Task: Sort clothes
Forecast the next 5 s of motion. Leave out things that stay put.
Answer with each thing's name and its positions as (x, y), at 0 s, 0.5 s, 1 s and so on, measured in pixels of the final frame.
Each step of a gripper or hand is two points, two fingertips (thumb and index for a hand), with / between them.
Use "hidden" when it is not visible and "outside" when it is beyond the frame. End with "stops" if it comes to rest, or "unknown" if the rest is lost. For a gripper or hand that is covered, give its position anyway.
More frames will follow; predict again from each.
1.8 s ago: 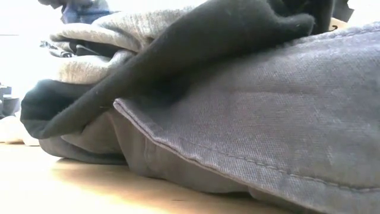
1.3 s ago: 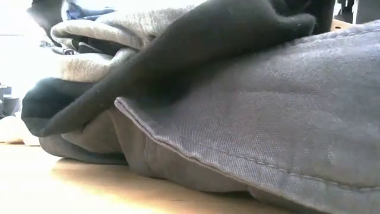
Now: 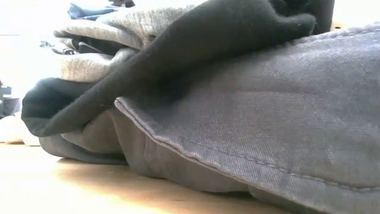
black garment: (175, 59) (175, 59) (175, 59) (175, 59) (175, 59) (175, 59) (175, 60) (176, 58) (176, 49) (182, 55) (183, 56)
light gray shirt: (129, 39) (129, 39) (129, 39) (129, 39) (129, 39) (129, 39) (128, 39) (126, 36) (127, 25) (136, 35) (138, 37)
blue plaid garment: (116, 18) (116, 18) (116, 18) (116, 18) (116, 18) (116, 18) (115, 17) (113, 13) hidden (132, 15) (132, 16)
left gripper: (148, 39)/(137, 45) (149, 39)/(137, 45) (150, 39)/(138, 45) (143, 43)/(131, 49) (132, 49)/(120, 58) (121, 55)/(111, 67) (112, 60)/(104, 74) (110, 62)/(104, 74) (110, 62)/(107, 71) (112, 62)/(109, 69) (113, 62)/(110, 68)
right gripper: outside outside outside outside outside outside (272, 54)/(278, 68) (267, 56)/(273, 68) (267, 56)/(270, 65) (265, 56)/(268, 63) (264, 56)/(267, 62)

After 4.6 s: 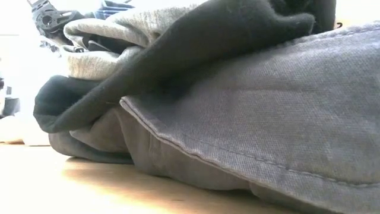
gray trousers: (242, 122) (239, 122) (234, 121) (236, 123) (243, 124) (243, 124) (243, 124) (249, 127) (252, 128) stops
black garment: (183, 56) (182, 56) (181, 56) (181, 58) (183, 57) (183, 57) (183, 57) (194, 58) (202, 60) stops
light gray shirt: (138, 37) (138, 38) (139, 39) (136, 44) (135, 38) (135, 39) (135, 39) (152, 31) (163, 26) stops
blue plaid garment: (132, 15) (132, 16) (134, 17) (129, 14) (132, 9) (125, 15) (125, 15) hidden hidden hidden (137, 7)
left gripper: (113, 62)/(110, 68) (114, 61)/(111, 67) (116, 56)/(113, 62) (120, 34)/(117, 40) (122, 20)/(119, 28) (108, 40)/(101, 55) (100, 81)/(89, 95) (119, 88)/(107, 100) (127, 85)/(115, 96) (119, 80)/(107, 92) (116, 52)/(104, 67)
right gripper: (264, 56)/(267, 62) (263, 55)/(266, 61) (261, 51)/(264, 56) (261, 36)/(264, 42) outside outside outside outside outside outside outside

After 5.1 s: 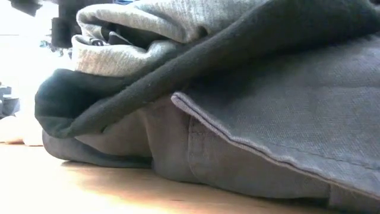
gray trousers: (252, 128) (252, 128) (252, 128) (252, 129) (261, 131) (267, 132) stops
black garment: (202, 62) (202, 62) (202, 62) (202, 66) (213, 70) (220, 72) stops
light gray shirt: (163, 29) (163, 29) (163, 29) (165, 35) (186, 37) (200, 38) (198, 42) (197, 40) (197, 36) stops
blue plaid garment: (137, 7) (137, 7) (137, 7) (135, 12) (148, 22) (157, 27) (148, 27) (147, 24) (148, 21) (160, 14) (163, 7)
left gripper: (125, 51)/(113, 65) (137, 59)/(128, 74) (145, 64)/(138, 74) (148, 49)/(144, 56) (148, 48)/(145, 53) (148, 53)/(145, 59) (144, 44)/(141, 50) (142, 34)/(140, 40) (142, 26)/(140, 32) outside outside

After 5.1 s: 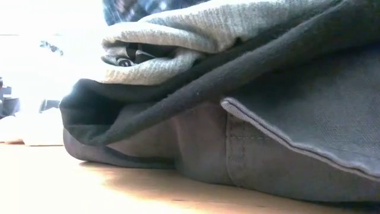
gray trousers: (267, 134) (267, 134) (267, 134) (267, 134) (267, 134) (267, 134) (267, 134) (260, 133) (246, 128) (234, 123) (226, 105)
black garment: (218, 74) (218, 76) (218, 77) (218, 77) (218, 77) (218, 77) (218, 77) (206, 76) (184, 59) (167, 52) (151, 54)
light gray shirt: (199, 37) (198, 41) (197, 43) (197, 43) (197, 43) (197, 43) (197, 43) (183, 42) (151, 23) (127, 16) (119, 17)
blue plaid garment: (163, 6) (160, 13) (160, 18) (160, 18) (160, 18) (160, 18) (160, 18) (148, 15) hidden hidden (89, 30)
left gripper: outside outside outside outside (128, 74)/(113, 92) (123, 94)/(108, 114) (119, 103)/(104, 126) (114, 104)/(104, 128) (113, 101)/(107, 119) (113, 91)/(109, 102) (118, 75)/(115, 84)

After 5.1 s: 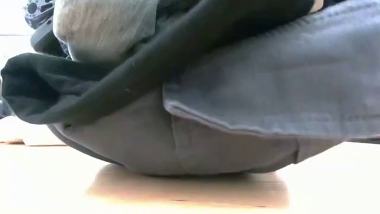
gray trousers: (224, 101) (205, 73) (207, 55) (209, 41) (208, 42) (204, 47) (199, 55) (195, 61) hidden hidden hidden
black garment: (148, 55) (151, 33) (174, 20) (194, 11) (202, 16) (202, 26) (197, 41) (193, 52) hidden hidden hidden
light gray shirt: (119, 18) (137, 5) hidden hidden (200, 3) (198, 14) (195, 33) (193, 49) hidden hidden hidden
blue plaid garment: (89, 30) (98, 9) hidden hidden hidden hidden hidden (197, 39) (200, 63) (203, 78) (204, 78)
left gripper: (119, 71)/(116, 80) (131, 45)/(128, 52) (159, 34)/(156, 40) (183, 25)/(180, 31) (190, 23)/(188, 29) (190, 32)/(188, 37) (184, 48)/(182, 53) (178, 64)/(175, 69) (173, 80)/(168, 85) (169, 90)/(162, 96) (171, 86)/(162, 94)
right gripper: (279, 68)/(282, 77) (273, 45)/(276, 52) (252, 36)/(255, 42) (233, 28)/(236, 34) (224, 25)/(227, 30) (218, 32)/(221, 37) (214, 45)/(217, 51) (212, 59)/(214, 65) (216, 76)/(221, 81) (217, 85)/(225, 90) (217, 82)/(229, 89)
hand on the left: outside outside outside outside outside outside outside outside outside (111, 36)/(109, 59) (105, 26)/(99, 46)
hand on the right: outside outside outside outside outside outside outside outside outside (297, 0)/(273, 1) (306, 0)/(282, 0)

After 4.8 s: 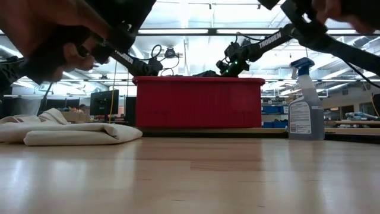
left gripper: (169, 89)/(160, 96) (174, 82)/(164, 90) (180, 76)/(169, 84) (183, 66)/(174, 71) (183, 38)/(176, 43) (194, 34)/(190, 41) (194, 37)/(191, 47) (145, 51)/(143, 63) (107, 23)/(109, 40) (101, 41)/(107, 58) (99, 58)/(105, 73)
right gripper: (215, 82)/(227, 89) (220, 83)/(232, 88) (223, 82)/(236, 83) (224, 72)/(235, 71) (222, 36)/(232, 42) (225, 19)/(234, 33) (237, 15)/(246, 37) (249, 21)/(252, 50) (276, 12)/(273, 45) (280, 31)/(278, 62) (287, 31)/(282, 65)
hand on the left: (113, 36)/(106, 61) (93, 12)/(89, 23) (83, 0)/(81, 4) outside outside outside outside outside outside outside outside

